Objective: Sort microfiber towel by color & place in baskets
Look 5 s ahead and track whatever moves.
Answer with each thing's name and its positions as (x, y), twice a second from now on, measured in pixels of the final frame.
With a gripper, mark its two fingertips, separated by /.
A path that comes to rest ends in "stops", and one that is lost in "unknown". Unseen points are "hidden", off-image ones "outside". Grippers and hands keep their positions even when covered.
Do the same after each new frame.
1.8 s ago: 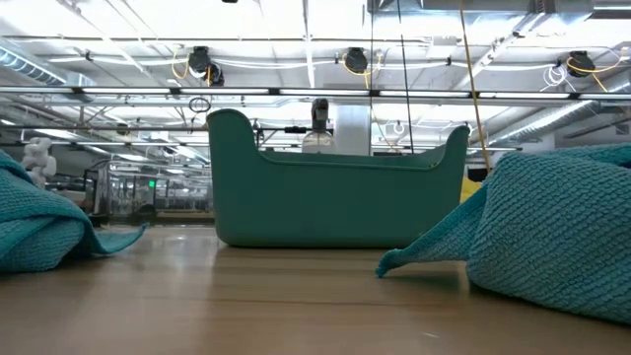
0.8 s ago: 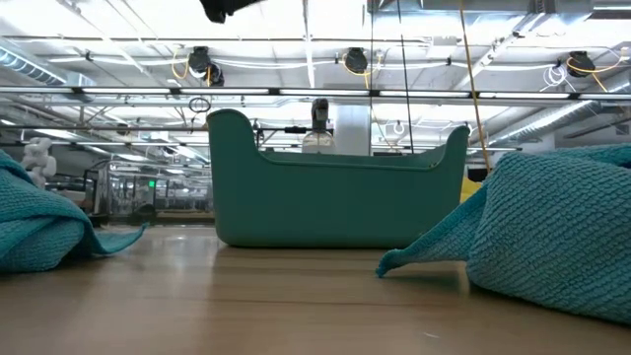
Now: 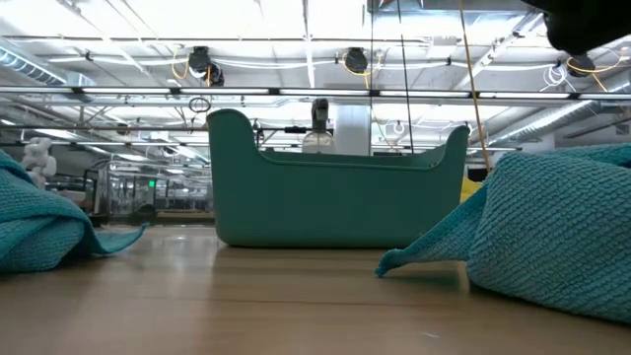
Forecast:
orange microfiber towel: hidden hidden (319, 0) (319, 0) (328, 0) hidden hidden hidden hidden hidden (334, 20)
robot's left gripper: outside outside outside outside outside outside outside outside outside outside (290, 47)/(275, 4)
robot's right gripper: outside outside outside outside outside outside outside outside outside outside (361, 5)/(362, 6)

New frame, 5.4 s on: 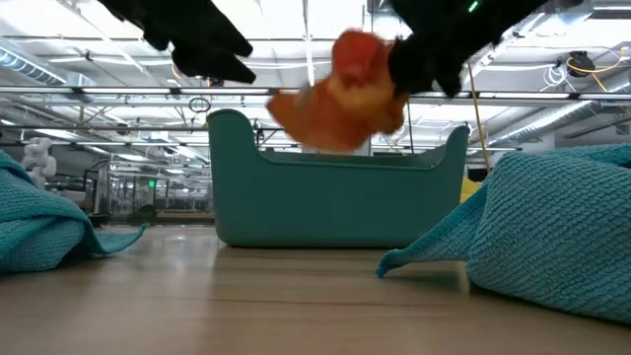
orange microfiber towel: (343, 100) (360, 138) (371, 159) (379, 169) (381, 177) (381, 184) (381, 189) stops
teal microfiber towel: (20, 217) (20, 217) (20, 217) (20, 217) (20, 217) (20, 217) (23, 223) (50, 236) (79, 185) (109, 133) (142, 105)
robot's left gripper: (254, 78)/(247, 54) (238, 62)/(220, 28) (216, 83)/(193, 52) (186, 107)/(152, 76) (171, 138)/(132, 109) (118, 123)/(36, 77) outside (28, 287)/outside (65, 251)/(55, 255) outside (151, 34)/(151, 32)
robot's right gripper: (366, 97)/(367, 97) (370, 153)/(379, 157) (379, 136)/(396, 146) (407, 92)/(421, 99) (374, 196)/(374, 196) (369, 150)/(370, 150) (363, 103)/(364, 103) (346, 75)/(346, 75) (345, 69)/(346, 69) (351, 57)/(351, 57) (352, 56)/(352, 56)

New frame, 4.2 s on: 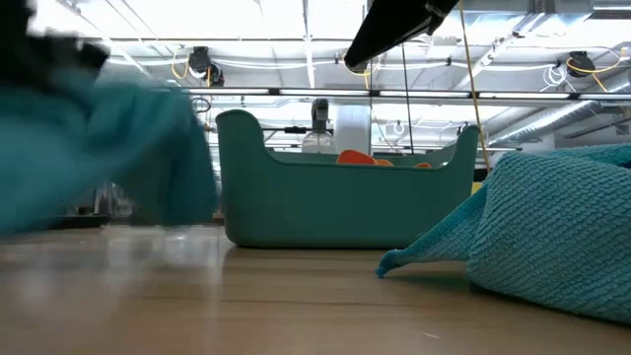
teal microfiber towel: (89, 150) (122, 122) (156, 93) (189, 65) (190, 133) (189, 171) (190, 183) (191, 197) (189, 207) stops
robot's left gripper: (99, 130)/(90, 130) (156, 21)/(155, 19) (149, 37)/(149, 35) (192, 55)/(193, 54) (192, 128)/(193, 127) (195, 161)/(196, 160) (190, 170)/(194, 170) (200, 171)/(206, 170) (199, 163)/(211, 160) (212, 121)/(207, 99) (198, 83)/(175, 53)
robot's right gripper: (347, 64)/(348, 64) (352, 55)/(352, 55) (351, 58)/(351, 58) (347, 66)/(348, 66) (351, 67)/(351, 67) (362, 91)/(362, 90) (361, 91)/(361, 91) (361, 91)/(361, 91) (365, 87)/(365, 87) (456, 64)/(452, 71) outside/(599, 186)

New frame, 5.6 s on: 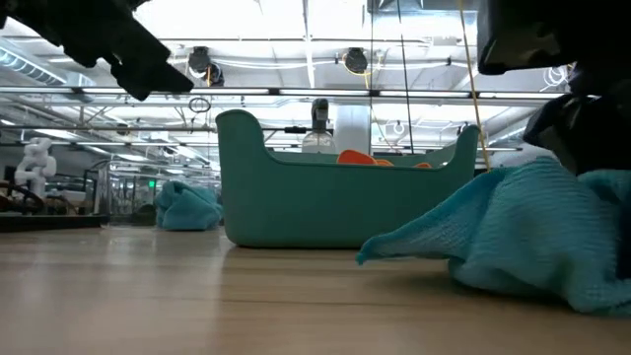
teal microfiber towel: (542, 234) (488, 128) (397, 70) (306, 12) (267, 0) (242, 0) (228, 0) (223, 0) (217, 1) (210, 23) (180, 98)
robot's left gripper: (190, 84)/(164, 56) outside outside outside outside outside outside outside outside (224, 30)/(224, 31) (178, 101)/(178, 102)
robot's right gripper: outside/(584, 298) (529, 177)/(514, 179) outside outside outside outside outside outside outside outside/(333, 25) outside

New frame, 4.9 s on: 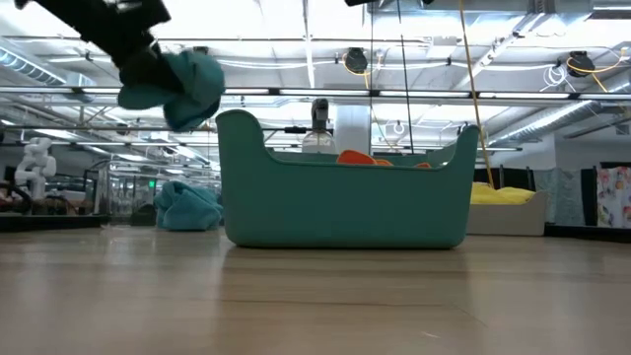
teal microfiber towel: (180, 90) (177, 129) (174, 168) (166, 160) (168, 185) (166, 190) (166, 193) stops
robot's left gripper: (185, 88)/(185, 89) (168, 142)/(169, 143) (171, 165)/(174, 170) (161, 139)/(167, 145) (168, 128)/(174, 132) (167, 174)/(168, 175) (178, 198)/(178, 198) (196, 150)/(197, 151) (179, 173)/(179, 173) (176, 150)/(178, 150) (188, 165)/(193, 168)
robot's right gripper: outside/(345, 1) outside outside outside outside outside outside outside outside/(344, 19) outside/(340, 13) outside/(340, 13)

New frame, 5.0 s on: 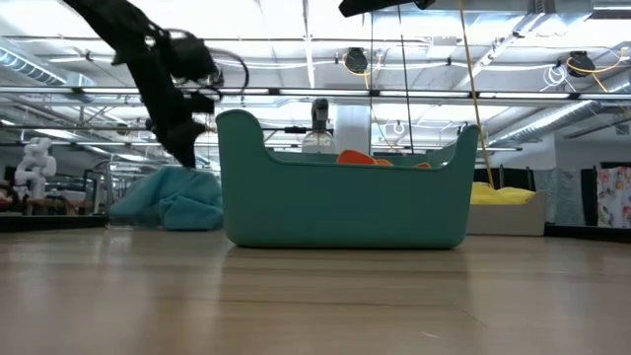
robot's left gripper: (188, 165)/(193, 168) (185, 191)/(187, 192) (185, 139)/(187, 139) (194, 140)/(196, 141) (188, 199)/(190, 200) (186, 186)/(188, 187) (193, 143)/(194, 142) (185, 66)/(183, 63) (181, 75)/(181, 74) (179, 86)/(179, 86) (176, 102)/(176, 102)
robot's right gripper: outside/(340, 13) outside/(341, 13) outside/(341, 13) outside/(340, 13) outside/(340, 13) outside/(340, 13) outside/(340, 15) (360, 13)/(360, 14) (399, 7)/(399, 7) (437, 59)/(437, 59) (473, 72)/(473, 72)

